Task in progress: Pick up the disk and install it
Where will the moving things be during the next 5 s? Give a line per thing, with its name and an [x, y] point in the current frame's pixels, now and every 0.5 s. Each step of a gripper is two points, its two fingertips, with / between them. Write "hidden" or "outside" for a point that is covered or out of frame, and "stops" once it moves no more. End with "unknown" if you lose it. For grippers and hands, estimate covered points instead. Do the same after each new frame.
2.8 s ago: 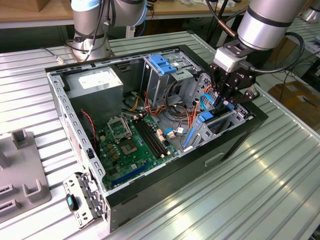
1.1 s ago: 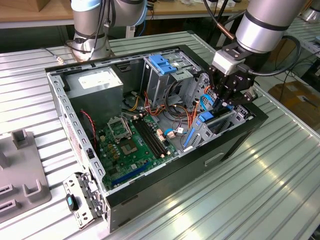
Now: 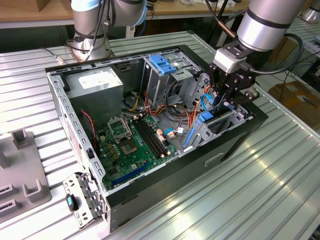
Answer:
black SATA power connector: [218, 108] [220, 107] [221, 105] [222, 104] [223, 103] [223, 103] [223, 103] [224, 101] stops
gripper: [218, 104]/[222, 107] [220, 101]/[224, 105] [220, 101]/[224, 104] [223, 100]/[227, 103] [224, 99]/[228, 103] [224, 99]/[228, 102] [224, 99]/[228, 102] [225, 98]/[229, 101] stops

